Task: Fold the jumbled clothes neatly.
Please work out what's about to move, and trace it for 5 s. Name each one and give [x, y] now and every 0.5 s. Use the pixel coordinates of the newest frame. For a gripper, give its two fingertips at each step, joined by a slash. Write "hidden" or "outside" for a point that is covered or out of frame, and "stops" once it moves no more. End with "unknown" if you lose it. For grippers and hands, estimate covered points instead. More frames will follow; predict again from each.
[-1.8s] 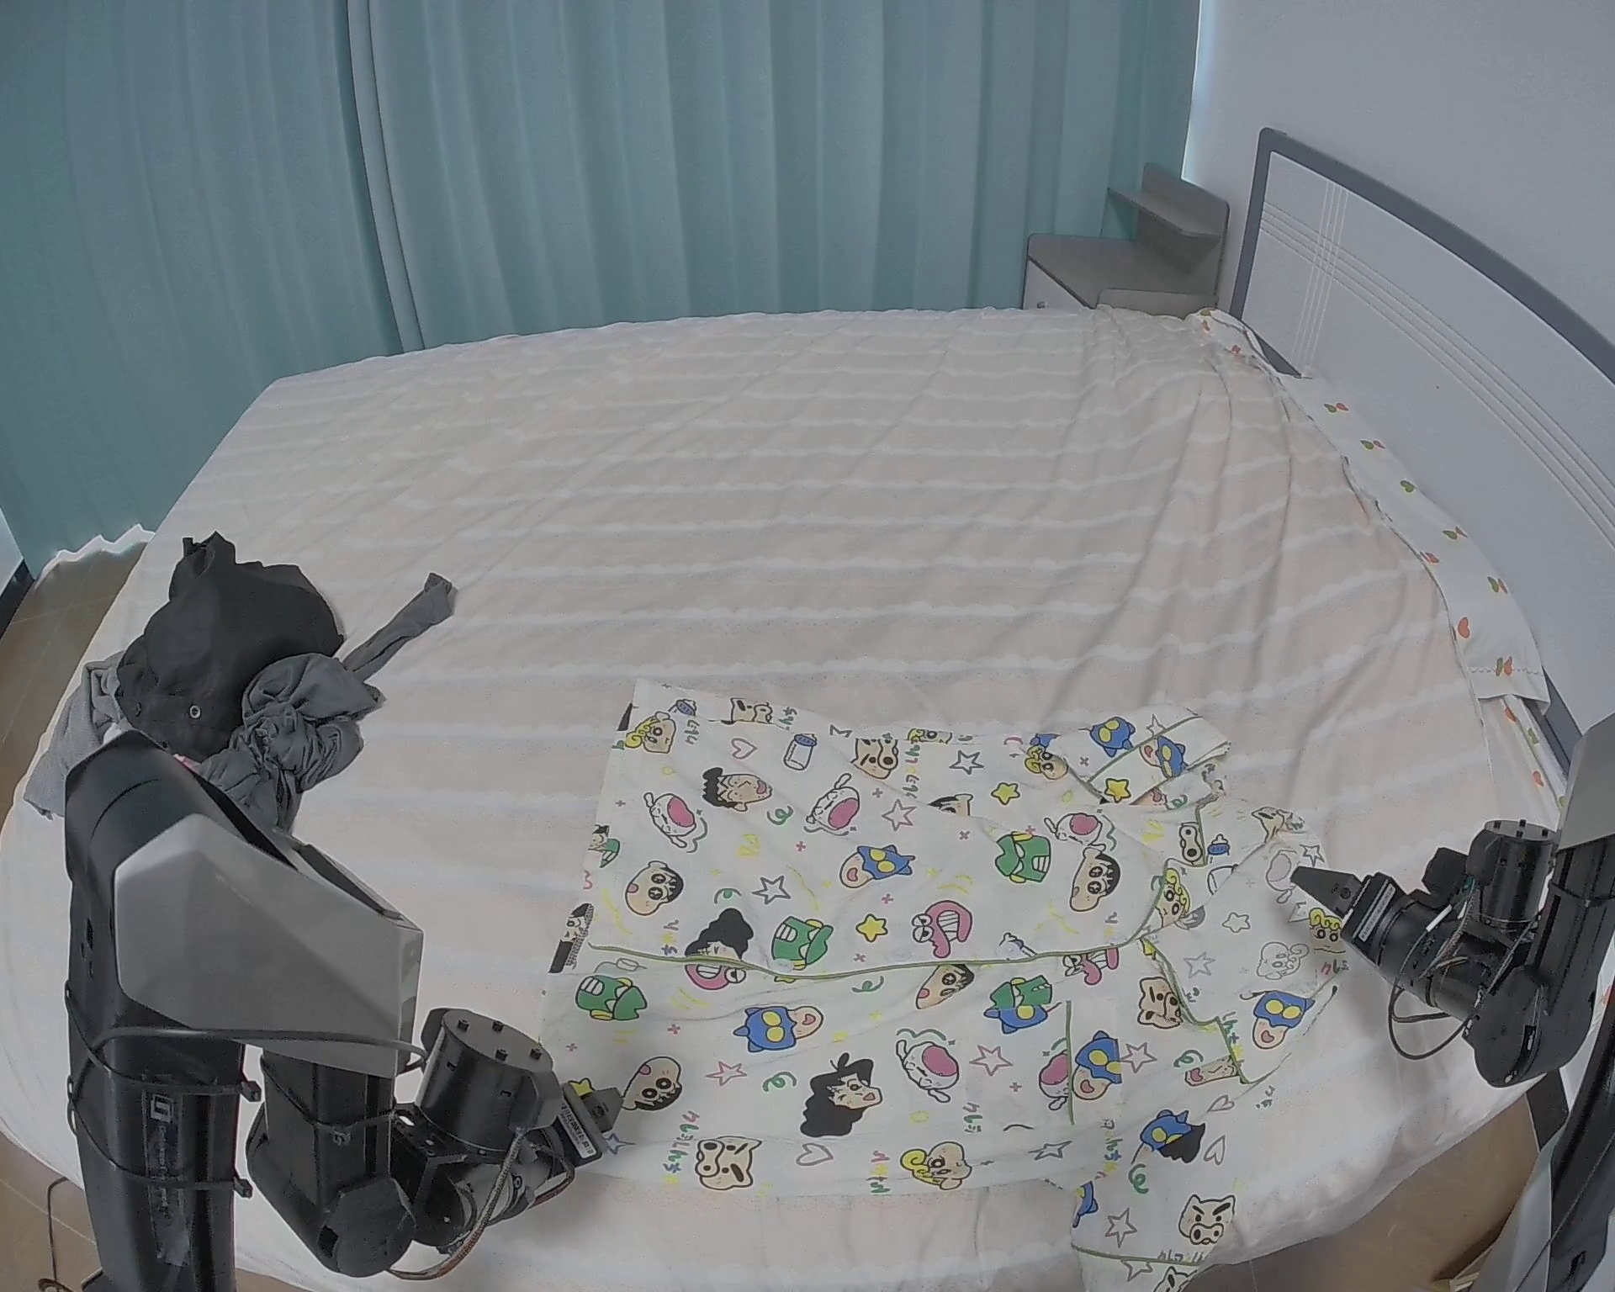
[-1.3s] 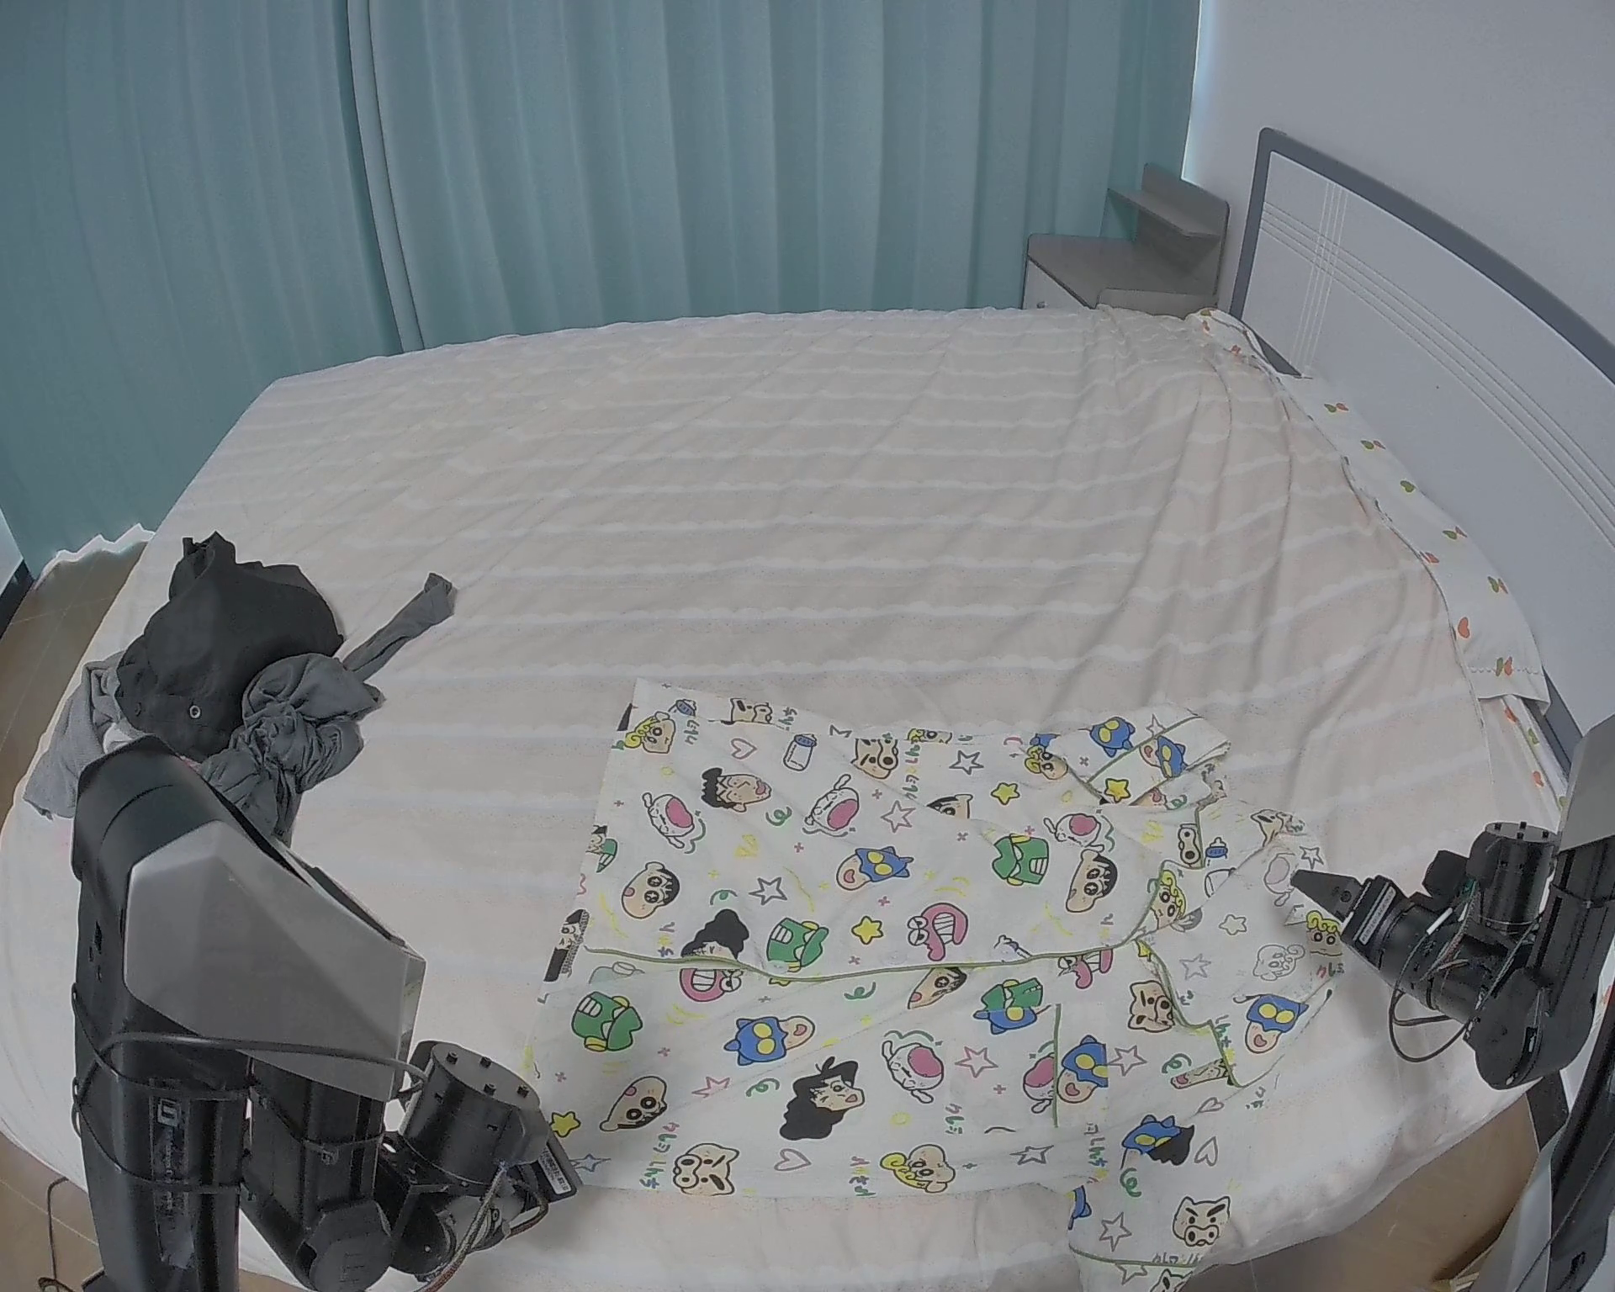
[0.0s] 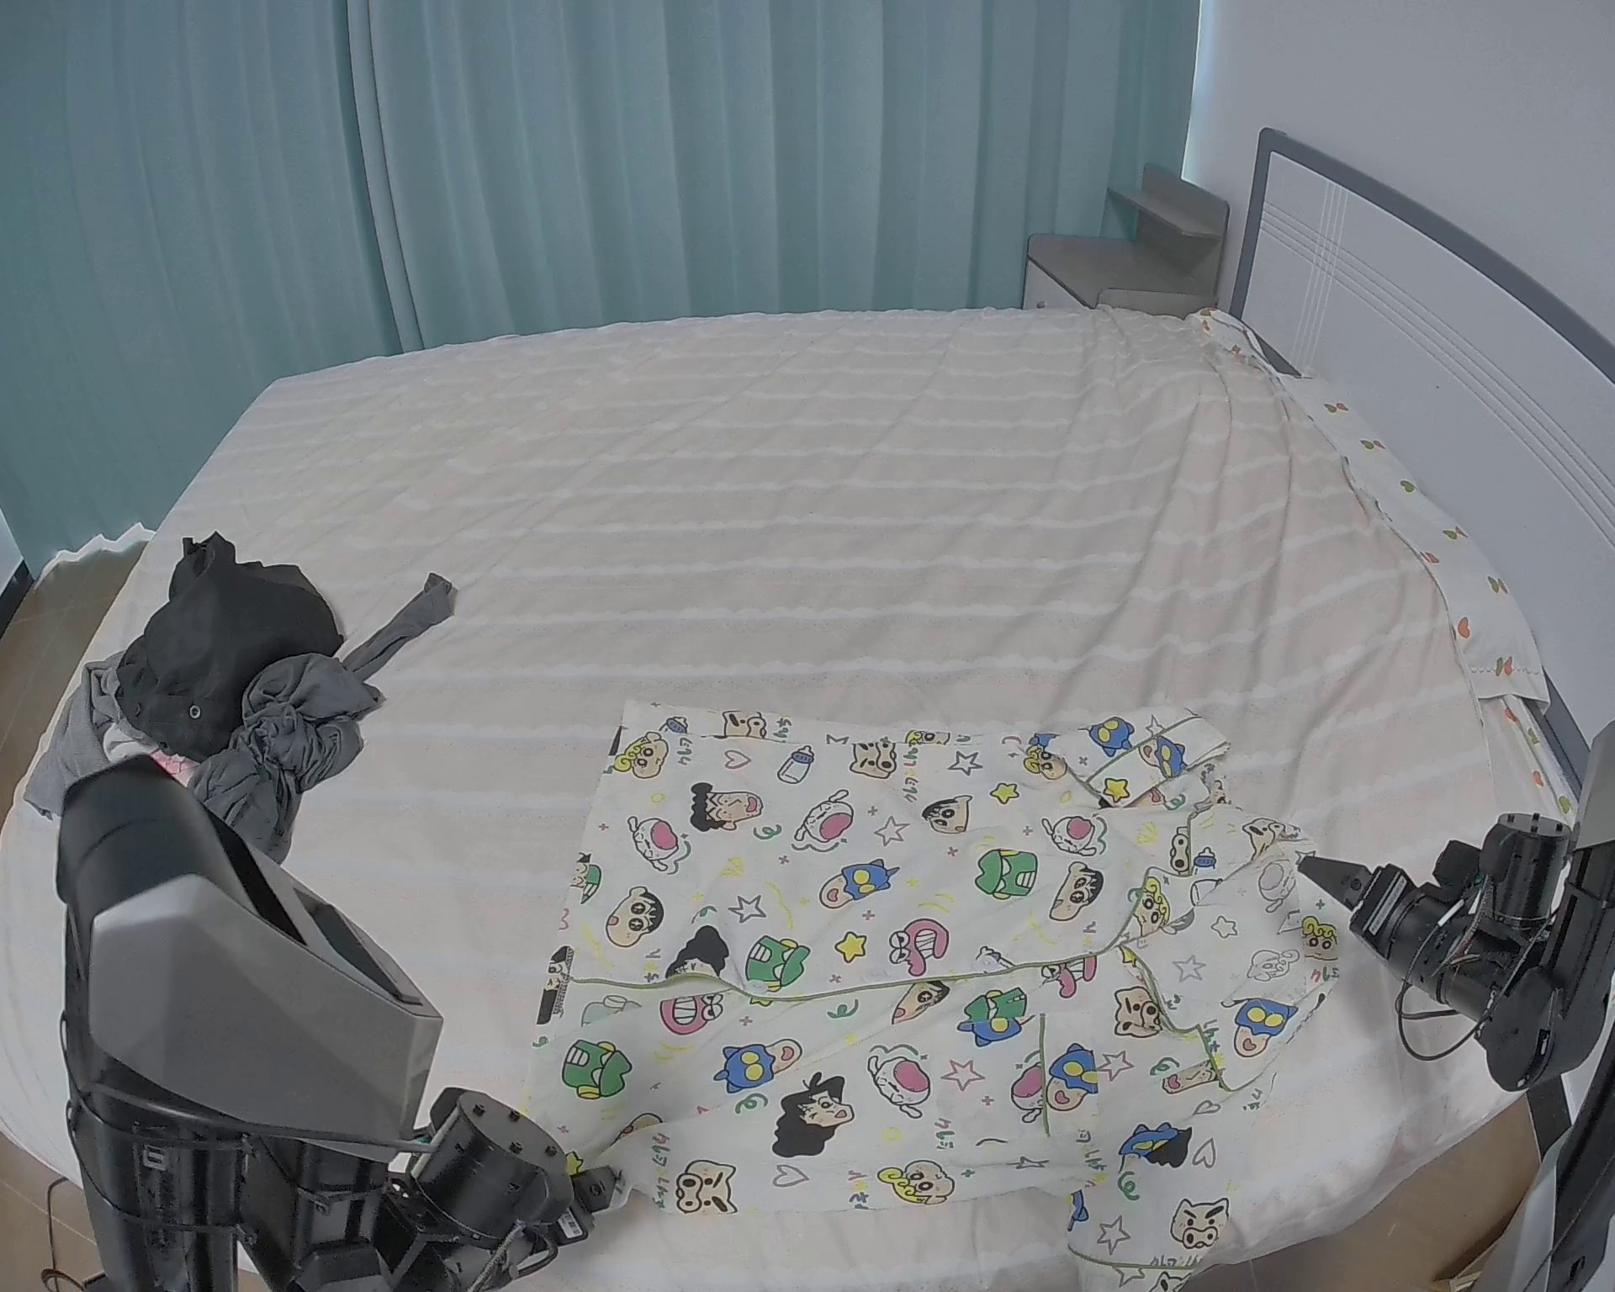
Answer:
white cartoon-print pajama shirt: [929, 977] [929, 977] [929, 982] [929, 1006] [929, 1017] [929, 1017] [935, 1006] [938, 1001] [935, 992] [932, 929] [928, 866]
robot's left gripper: [493, 1211]/[604, 1177] [478, 1097]/[560, 1027] [457, 1042]/[505, 947] [455, 1037]/[501, 941] [458, 1044]/[505, 948] [459, 1048]/[508, 952] [462, 1055]/[512, 960] [463, 1056]/[513, 962] [468, 1060]/[519, 966] [492, 1077]/[544, 982] [505, 1087]/[558, 992]
robot's right gripper: [1307, 854]/[1357, 906] [1249, 745]/[1295, 812] [1149, 666]/[1197, 759] [1130, 684]/[1175, 779] [1111, 735]/[1160, 824] [1096, 730]/[1144, 815] [1082, 597]/[1126, 683] [1076, 555]/[1130, 629] [1124, 638]/[1184, 716] [1207, 849]/[1275, 913] [1213, 1017]/[1285, 1056]

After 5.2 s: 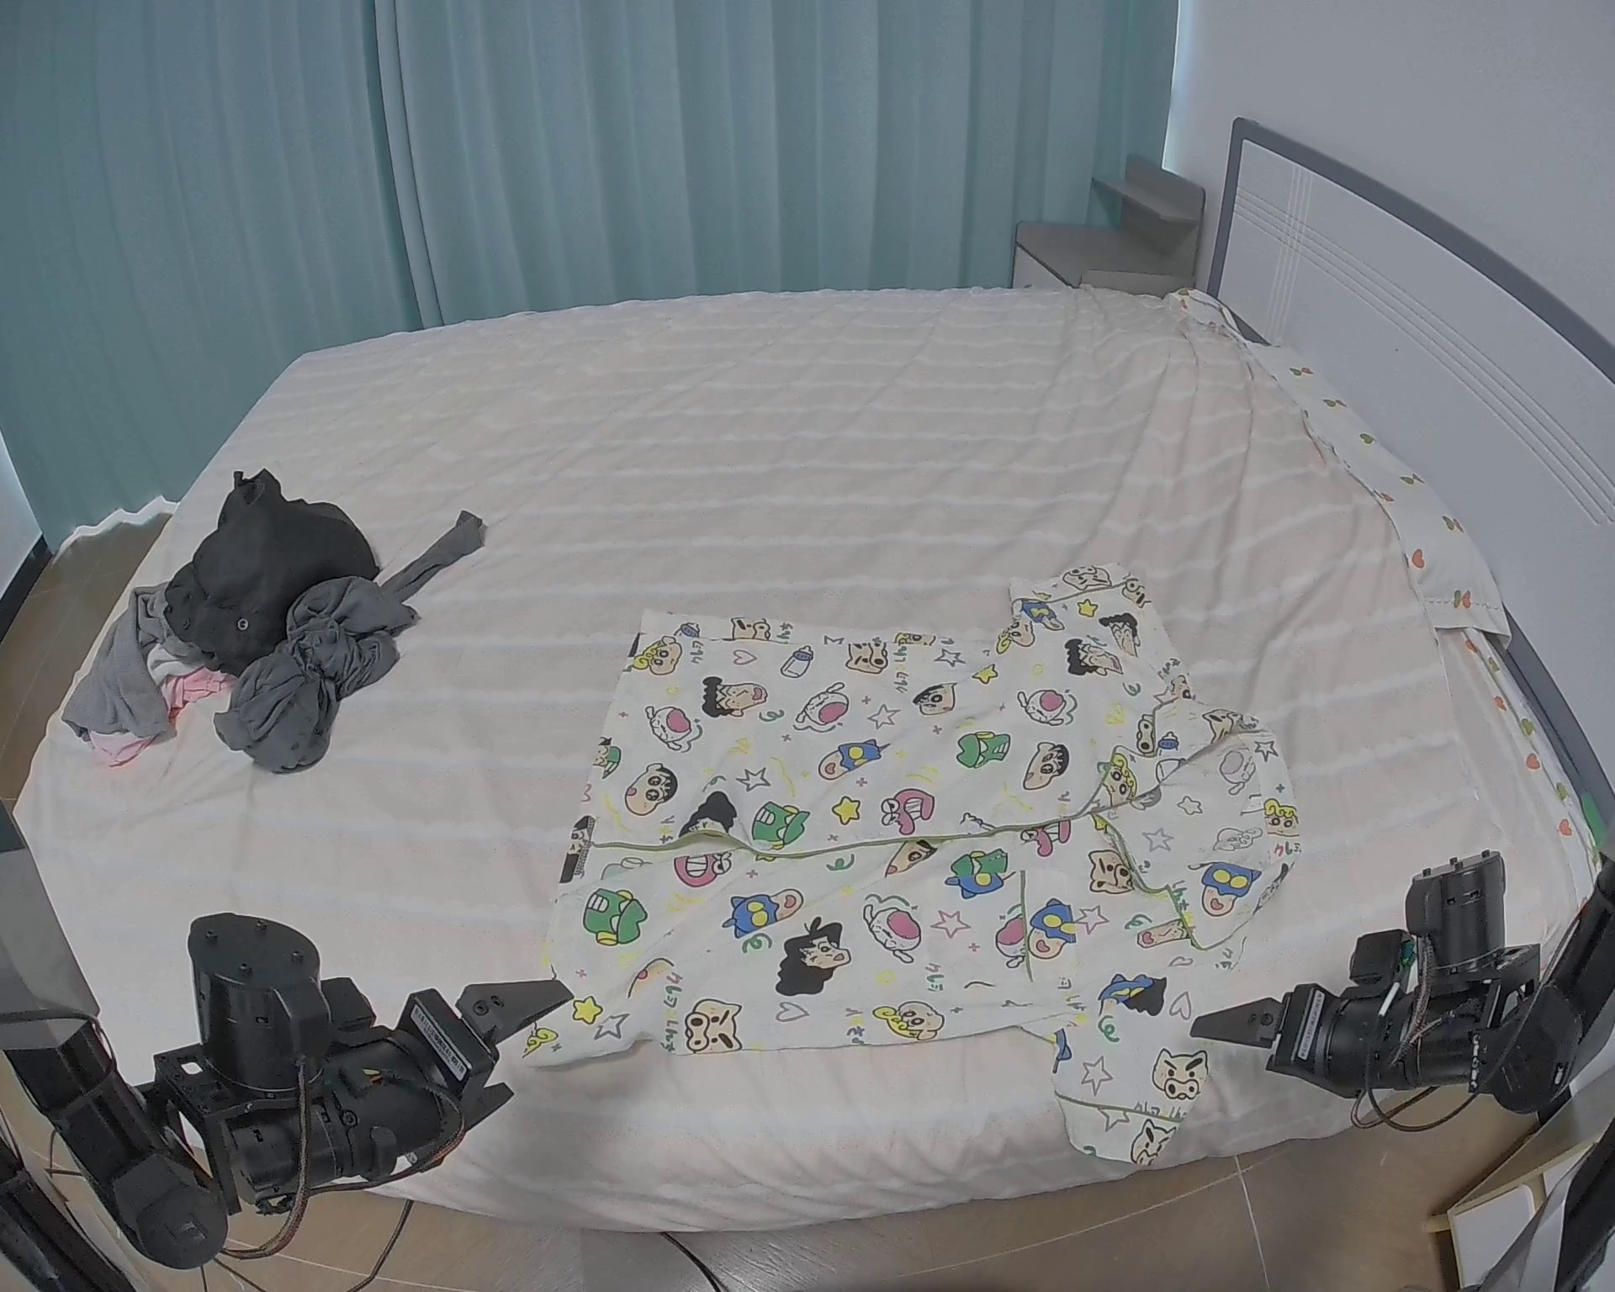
robot's left gripper: [507, 1088]/[561, 994] [509, 1092]/[564, 998] [510, 1093]/[564, 1000] [509, 1093]/[564, 1000] [511, 1097]/[568, 1005] [522, 1115]/[584, 1027] stops
robot's right gripper: [1197, 1015]/[1270, 1049] [1157, 1000]/[1226, 1034] [1129, 1008]/[1200, 1040] [1167, 1032]/[1170, 1033] [1202, 1048]/[1205, 1050] [1190, 1035]/[1210, 1045] [1122, 1053]/[1195, 1080] [1106, 1049]/[1183, 1074] [1107, 1049]/[1188, 1065] [1137, 1057]/[1145, 1058] [1163, 1100]/[1168, 1101]

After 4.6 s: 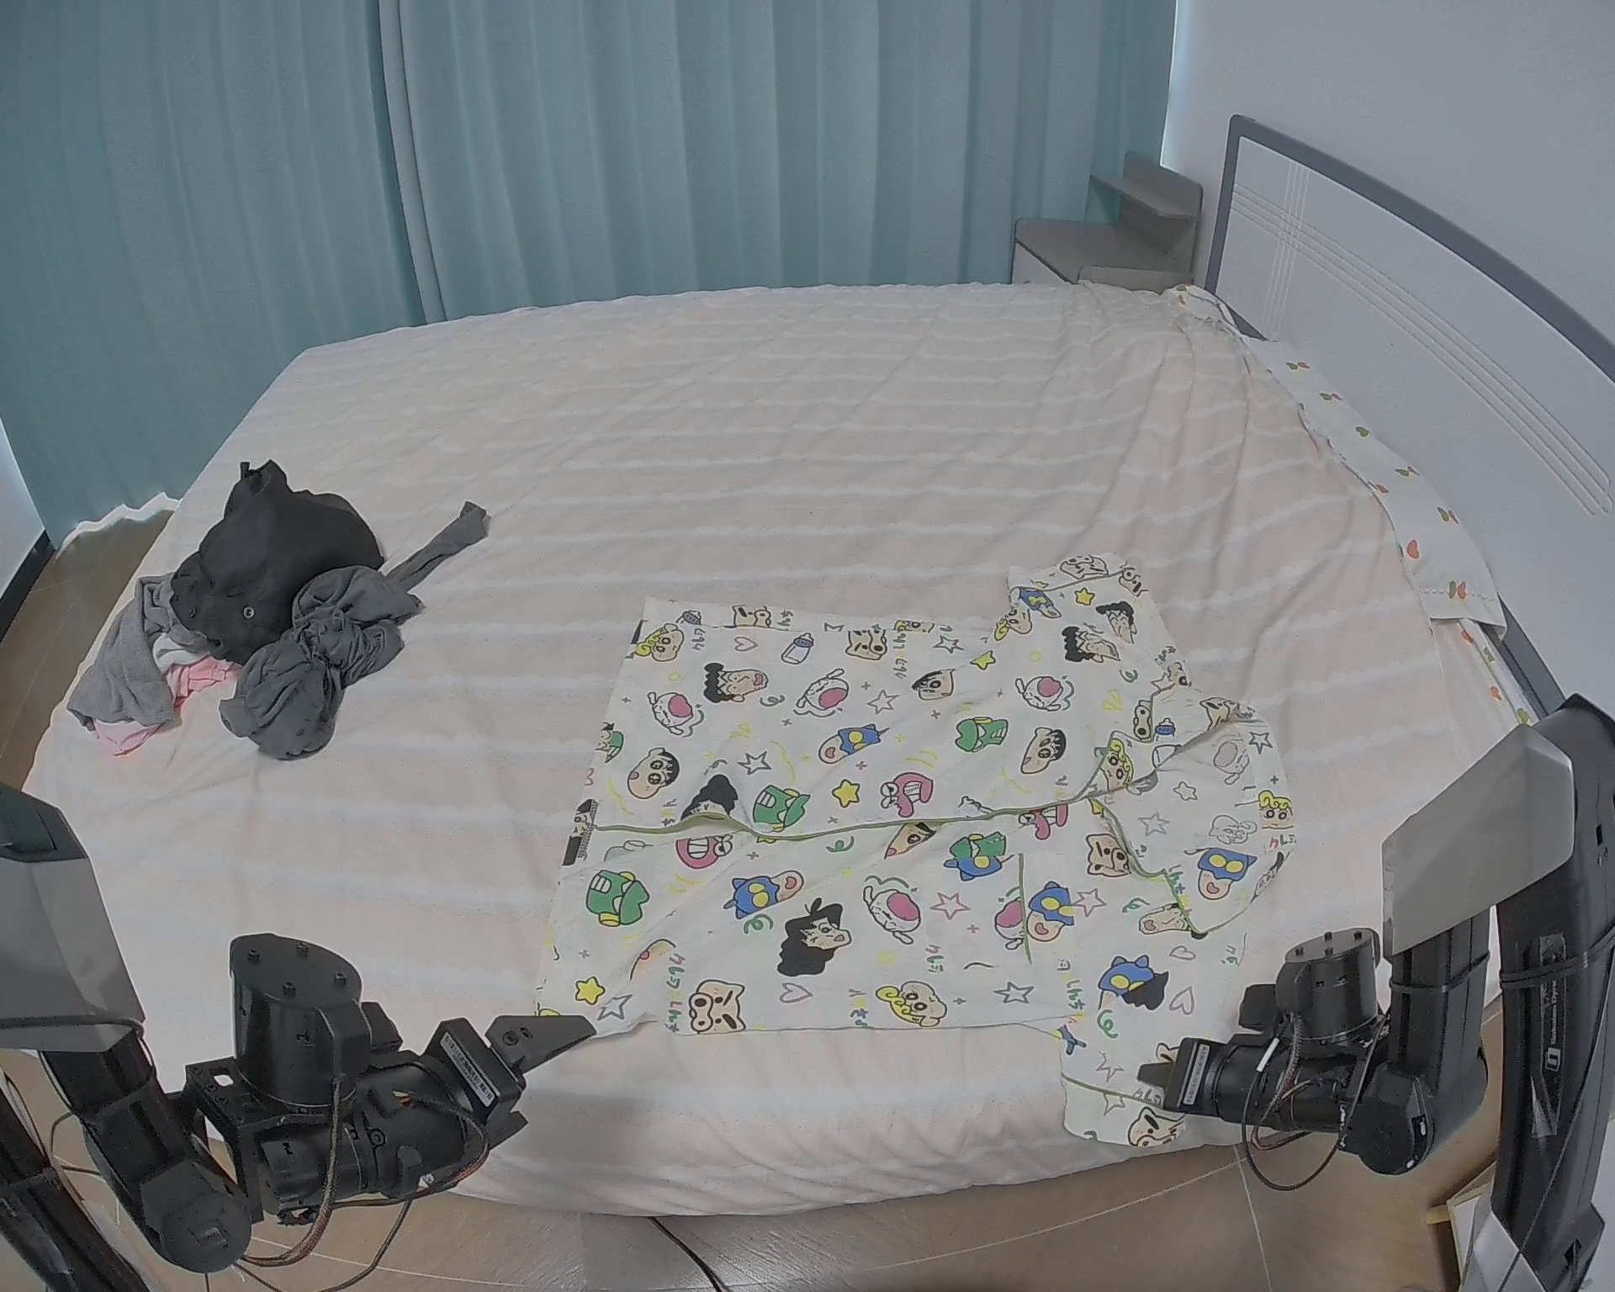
robot's left gripper: [522, 1116]/[584, 1027] [510, 1115]/[578, 1031] [540, 1097]/[625, 1025] [551, 1055]/[636, 981] [562, 1032]/[643, 960] [593, 1013]/[597, 1010] [558, 1036]/[563, 1033] [553, 1051]/[558, 1048] [525, 1074]/[596, 1036] [492, 1022]/[607, 1008] [536, 1006]/[645, 997]
robot's right gripper: [1142, 1062]/[1147, 1063] [1164, 1105]/[1168, 1105] stops

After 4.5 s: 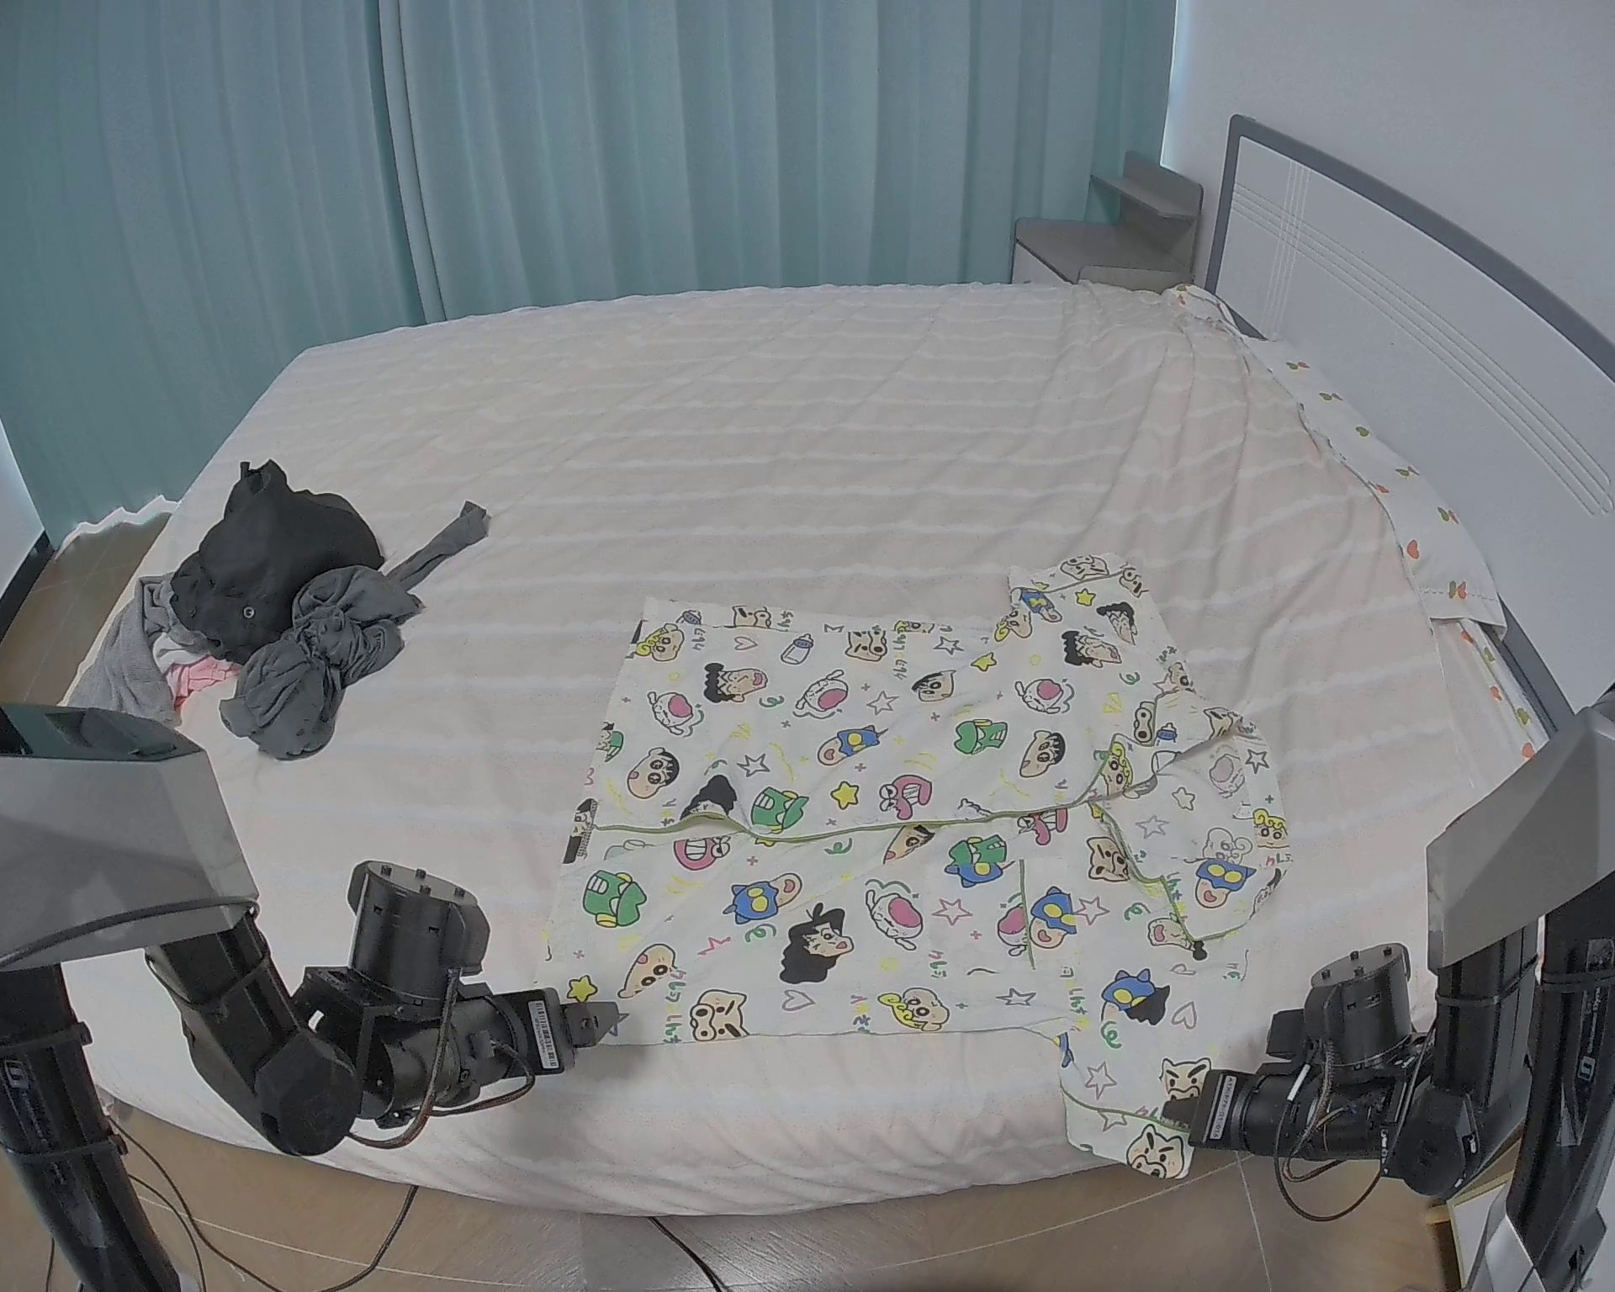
white cartoon-print pajama shirt: [926, 833] [926, 833] [926, 833] [924, 839] [917, 854] [913, 863] [913, 863] [912, 869] [909, 879] [906, 889] [903, 902]
robot's left gripper: [492, 1022]/[607, 1008] [536, 1006]/[645, 997] [584, 1016]/[623, 1011] [585, 1028]/[590, 1027] [578, 1056]/[583, 1056] [575, 1083]/[580, 1083] [575, 1082]/[581, 1081] [575, 1080]/[580, 1080] [573, 1084]/[578, 1083] [561, 1105]/[566, 1105] [554, 1162]/[559, 1162]
robot's right gripper: [1168, 1101]/[1173, 1101] [1166, 1101]/[1171, 1101] [1165, 1101]/[1170, 1101] [1165, 1100]/[1170, 1101] [1171, 1125]/[1176, 1125] [1166, 1111]/[1171, 1112] [1117, 1105]/[1203, 1115] [1078, 1083]/[1164, 1090] [1121, 1092]/[1125, 1092] [1138, 1134]/[1143, 1134] [1151, 1177]/[1156, 1177]

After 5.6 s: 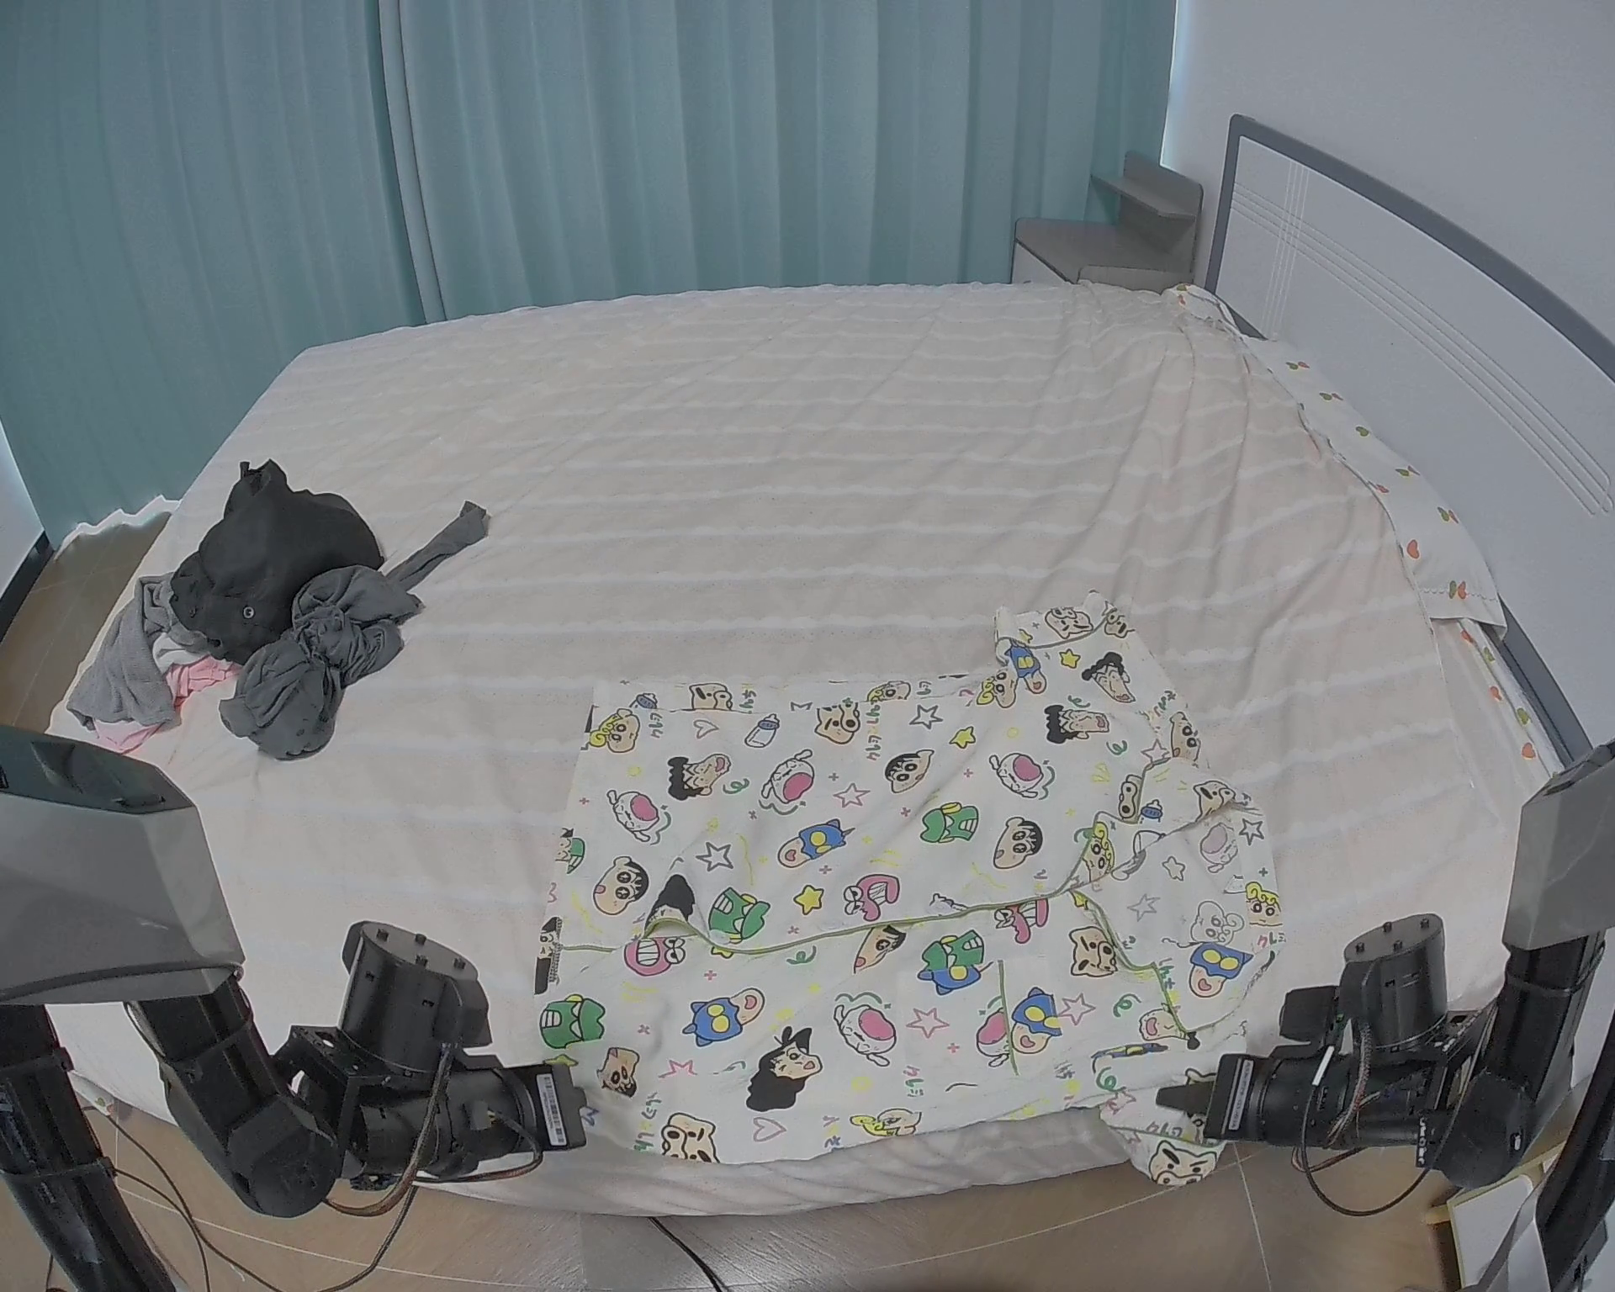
white cartoon-print pajama shirt: [903, 908] [911, 866] [916, 838] stops
robot's left gripper: [575, 1096]/[580, 1096] [602, 978]/[607, 977] [595, 908]/[599, 905] [601, 897]/[605, 894] [604, 899]/[624, 887] [537, 879]/[626, 819] [496, 903]/[584, 840] [468, 1009]/[555, 963] [501, 953]/[586, 908] [557, 948]/[597, 929] [561, 937]/[565, 935]
robot's right gripper: [1162, 1090]/[1166, 1091] [1190, 987]/[1194, 988] [1194, 905]/[1198, 908] [1188, 880]/[1191, 881] [1170, 858]/[1194, 873] [1183, 825]/[1243, 869] [1248, 848]/[1307, 892] [1228, 960]/[1290, 975] [1221, 976]/[1281, 994] stops

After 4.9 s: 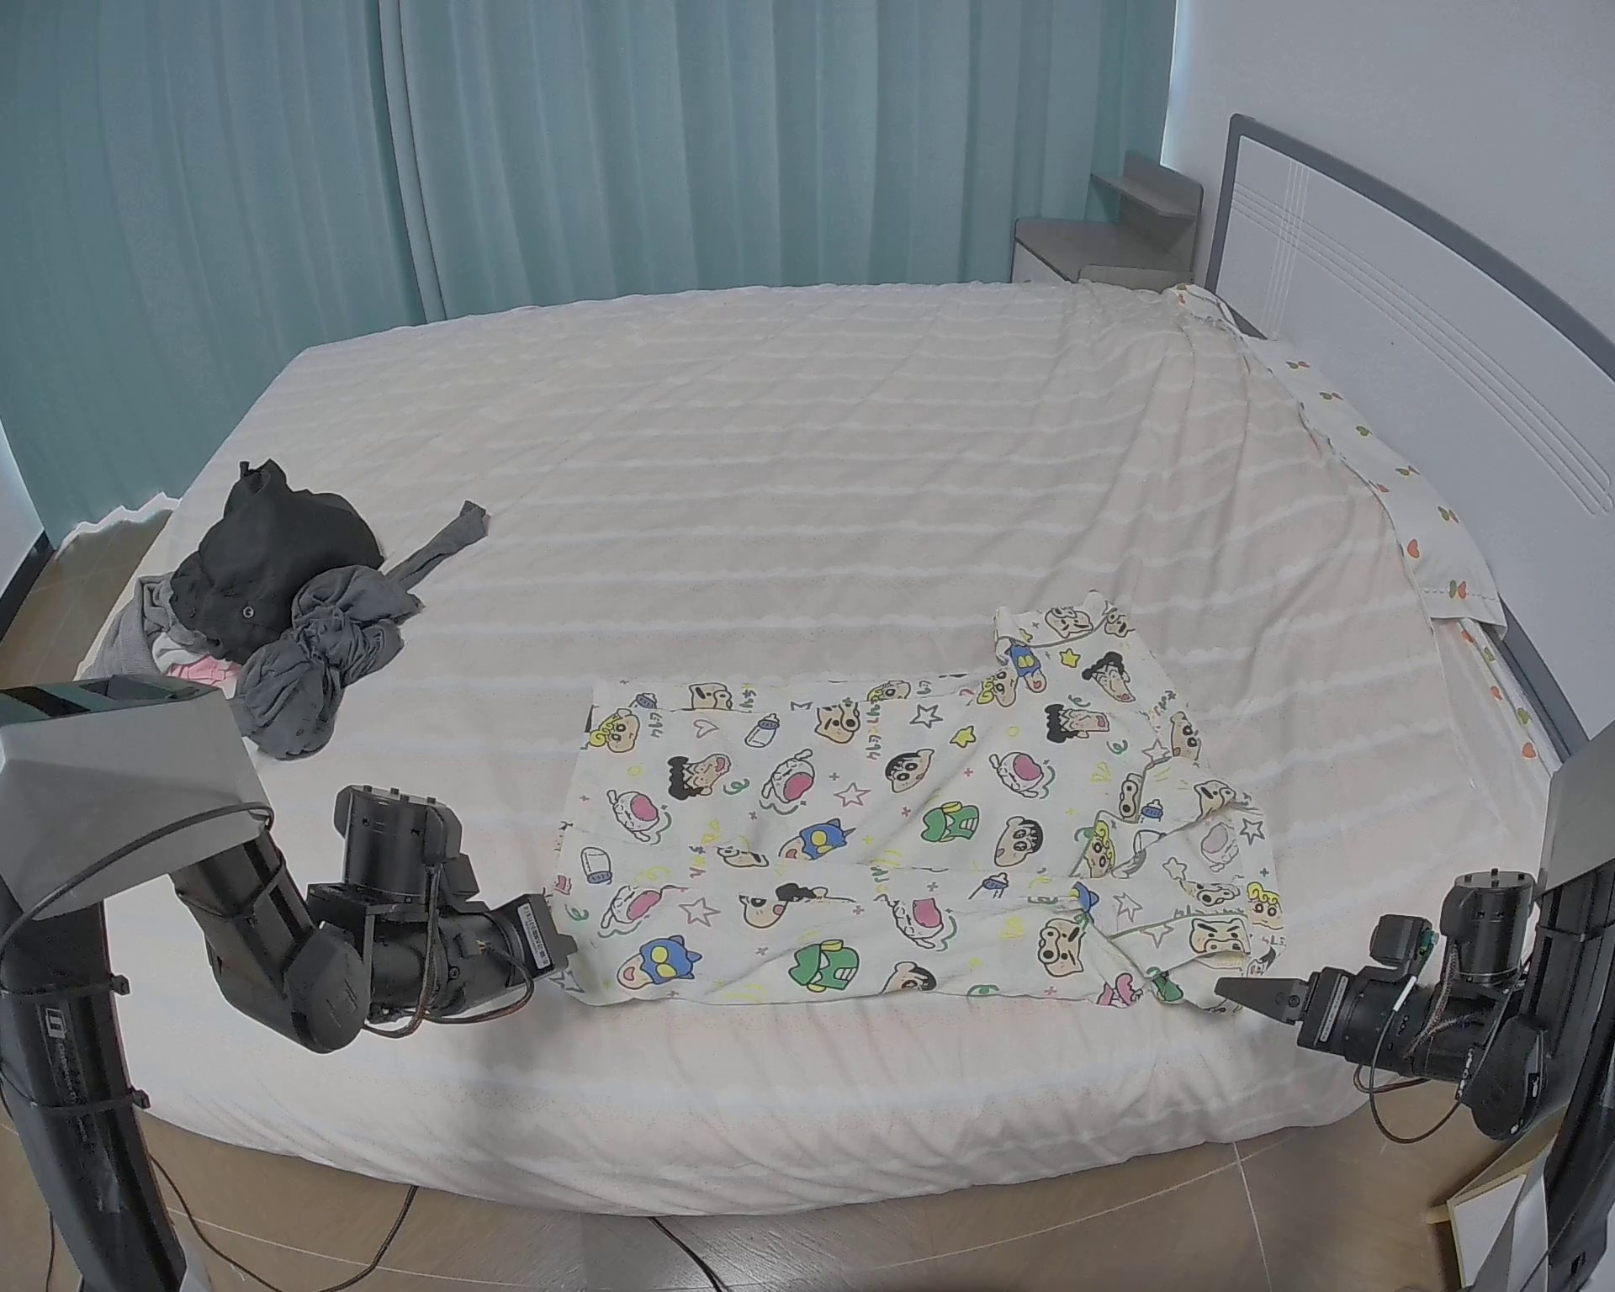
robot's left gripper: [565, 942]/[569, 940] [535, 926]/[540, 924] [519, 922]/[523, 920] [528, 928]/[535, 925] [487, 951]/[576, 913] [469, 1028]/[539, 957] [480, 1099]/[536, 1023] [482, 1114]/[539, 1043] [482, 1120]/[539, 1049] stops
robot's right gripper: [1222, 976]/[1282, 995] [1223, 975]/[1283, 994] [1229, 955]/[1289, 976] [1202, 935]/[1246, 992] [1182, 931]/[1224, 999] [1168, 911]/[1206, 993] [1144, 896]/[1184, 978] [1157, 874]/[1196, 955] [1179, 912]/[1181, 916] [1170, 880]/[1173, 884] [1180, 801]/[1183, 805]

